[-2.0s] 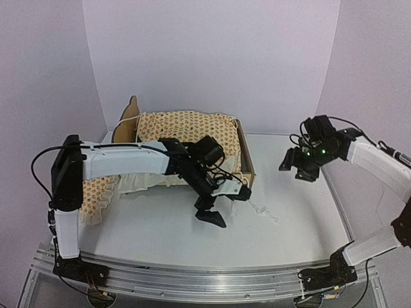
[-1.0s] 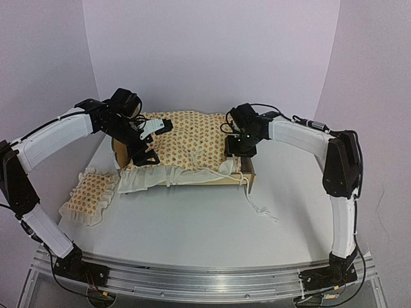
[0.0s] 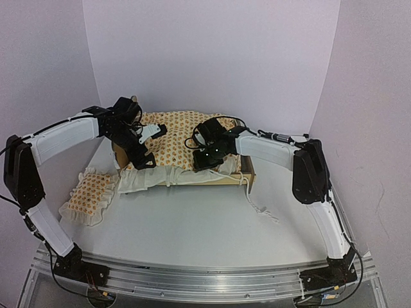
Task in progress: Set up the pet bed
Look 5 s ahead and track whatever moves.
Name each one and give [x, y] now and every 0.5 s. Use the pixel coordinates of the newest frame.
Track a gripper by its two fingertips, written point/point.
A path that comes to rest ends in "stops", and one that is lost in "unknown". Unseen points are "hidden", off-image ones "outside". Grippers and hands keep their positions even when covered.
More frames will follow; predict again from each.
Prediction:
large patterned cushion with ruffle and ties: [185, 149] [185, 149] [185, 149] [185, 149] [185, 149] [185, 149] [188, 153] [188, 153] [189, 152] [193, 145] [195, 144]
robot's left gripper: [144, 148]/[155, 166] [147, 150]/[157, 168] [149, 151]/[160, 168] [149, 152]/[160, 170] [147, 155]/[158, 174] [149, 152]/[160, 170] [148, 149]/[158, 166] [132, 168]/[139, 185] [145, 166]/[146, 169] [153, 140]/[154, 140] [160, 130]/[161, 130]
robot's right gripper: [196, 167]/[200, 166] [199, 157]/[199, 157] [228, 175]/[228, 175] [267, 191]/[284, 195] [227, 151]/[243, 156] [236, 159]/[236, 159] [241, 165]/[252, 168] [223, 145]/[239, 146] [200, 146]/[216, 145] [156, 162]/[168, 158] [144, 173]/[153, 170]

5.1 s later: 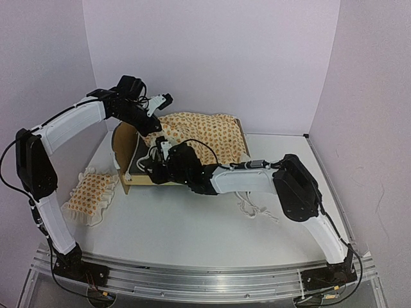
robot's left gripper: [161, 129]/[161, 130] [160, 125]/[160, 125] [148, 111]/[163, 125] [141, 144]/[147, 152] [150, 143]/[153, 146] [154, 147]/[155, 147] [149, 142]/[149, 142] [147, 132]/[147, 132] [147, 112]/[147, 112] [145, 169]/[145, 173] [139, 162]/[143, 168]
robot's right gripper: [147, 168]/[156, 167] [148, 151]/[149, 151] [152, 149]/[152, 149] [157, 135]/[158, 135] [157, 139]/[158, 139] [158, 138]/[158, 138] [158, 138]/[158, 138] [148, 127]/[148, 127] [147, 109]/[147, 109] [148, 145]/[148, 145] [159, 140]/[159, 140]

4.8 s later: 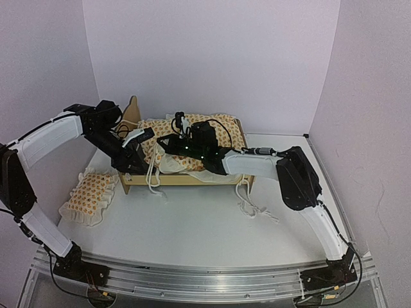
robot's left gripper: [143, 166]/[145, 173] [142, 161]/[146, 166] [148, 173]/[149, 174] [145, 172]/[149, 176] [151, 169]/[151, 169] [145, 138]/[145, 139] [142, 130]/[142, 131] [143, 136]/[143, 136] [143, 150]/[143, 150] [147, 142]/[147, 142] [147, 167]/[147, 167]

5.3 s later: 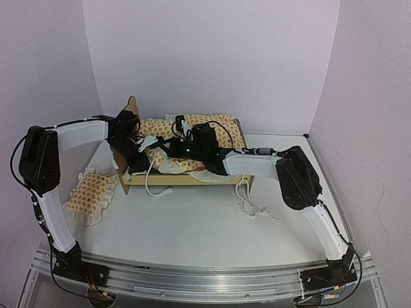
robot's left gripper: [149, 167]/[150, 169] [148, 145]/[153, 154] [139, 167]/[143, 175] [142, 175]/[142, 175] [148, 164]/[148, 165] [150, 177]/[150, 178] [152, 169]/[155, 177] [150, 167]/[153, 175] [149, 177]/[151, 184] [152, 184]/[154, 189] [152, 189]/[153, 194]
robot's right gripper: [161, 145]/[161, 145] [158, 147]/[158, 147] [158, 148]/[158, 148] [161, 146]/[162, 146] [162, 146]/[162, 146] [164, 160]/[164, 160] [163, 157]/[163, 157] [158, 153]/[158, 153] [157, 164]/[157, 164] [158, 167]/[158, 167] [160, 168]/[168, 169]

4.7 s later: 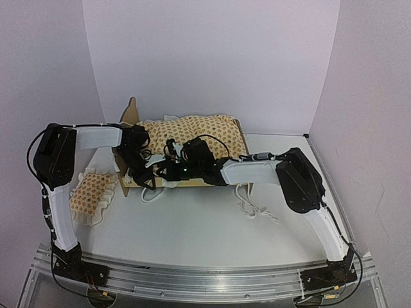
wooden pet bed frame: [180, 156] [184, 155] stops
robot's left gripper: [153, 187]/[155, 193] [157, 190]/[157, 192] [160, 187]/[160, 189] [161, 187]/[161, 189] [161, 187]/[161, 189] [161, 187]/[161, 189] [160, 186]/[160, 188] [164, 183]/[164, 184] [162, 186]/[163, 188] [153, 175]/[154, 186] [145, 173]/[144, 186]
robot's right gripper: [159, 171]/[161, 171] [169, 140]/[178, 141] [178, 175]/[183, 171] [166, 194]/[171, 190] [164, 194]/[171, 189] [165, 193]/[176, 187] [164, 188]/[165, 188] [171, 186]/[171, 186] [168, 190]/[168, 190] [166, 203]/[166, 203] [167, 207]/[167, 207]

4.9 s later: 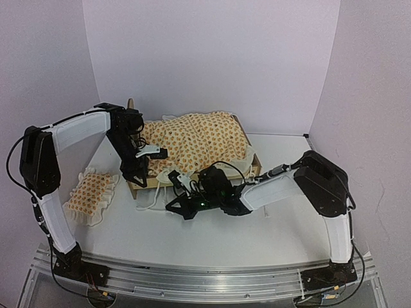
robot's left gripper: [147, 174]/[146, 186] [148, 170]/[146, 180] [151, 207]/[146, 222] [165, 206]/[161, 220] [162, 211]/[162, 212] [154, 176]/[154, 176] [155, 176]/[155, 176] [164, 165]/[164, 165] [194, 184]/[194, 184] [186, 196]/[185, 205] [167, 174]/[165, 184]
robot's right gripper: [168, 208]/[168, 208] [162, 188]/[162, 188] [167, 190]/[167, 190] [193, 198]/[193, 198] [199, 200]/[210, 200] [181, 211]/[189, 202] [185, 218]/[188, 214] [168, 230]/[168, 230] [150, 221]/[150, 221] [155, 208]/[155, 207] [189, 192]/[189, 192]

